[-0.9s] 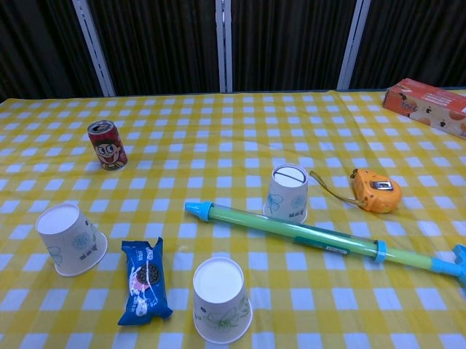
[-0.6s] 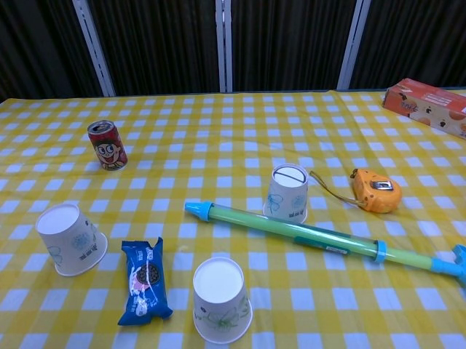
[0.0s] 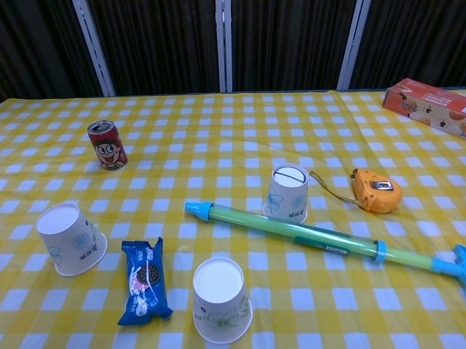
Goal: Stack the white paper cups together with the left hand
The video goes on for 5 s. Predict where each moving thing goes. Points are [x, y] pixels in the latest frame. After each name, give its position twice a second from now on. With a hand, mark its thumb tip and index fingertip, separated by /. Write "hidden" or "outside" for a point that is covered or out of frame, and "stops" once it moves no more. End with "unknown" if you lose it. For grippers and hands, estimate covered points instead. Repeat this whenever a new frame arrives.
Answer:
white paper cup with blue print: [72, 240] [72, 240] [72, 240] [74, 233] [90, 212] [149, 206] [189, 235] [180, 262] [167, 283] [161, 299] [165, 303]
white paper cup with green print: [222, 300] [222, 300] [222, 300] [222, 300] [222, 300] [222, 300] [223, 303] [223, 307] [227, 315] [230, 319] [231, 320]
blue Oreo packet: [145, 282] [145, 282] [145, 282] [145, 282] [145, 282] [145, 282] [145, 282] [134, 283] [126, 285] stops
silver and black robot hand: outside outside [11, 245]/[67, 182] [39, 235]/[80, 192] [69, 212]/[100, 179] [129, 207]/[160, 173] [172, 237]/[204, 203] [164, 264]/[197, 230] [148, 286]/[187, 251] [138, 304]/[183, 268] [125, 318]/[195, 252]

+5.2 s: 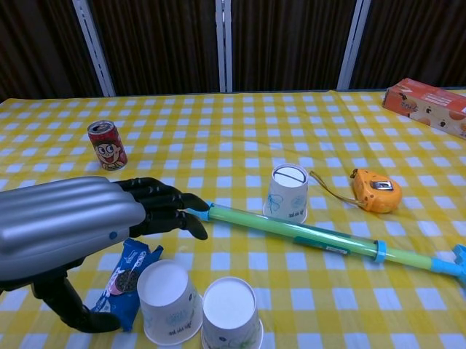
white paper cup with black line: [286, 196] [286, 196] [286, 196] [286, 196] [286, 196] [280, 183] [242, 168] [175, 202] [155, 254] [171, 263] [194, 265]
silver and black robot hand: [119, 323]/[205, 238] [128, 242]/[198, 161] [174, 174]/[227, 107] [233, 175]/[278, 120] [268, 192]/[304, 156] [268, 179]/[293, 154] [218, 162]/[252, 133] [136, 193]/[187, 162] [109, 244]/[172, 213] [130, 255]/[190, 224] [151, 259]/[215, 221]

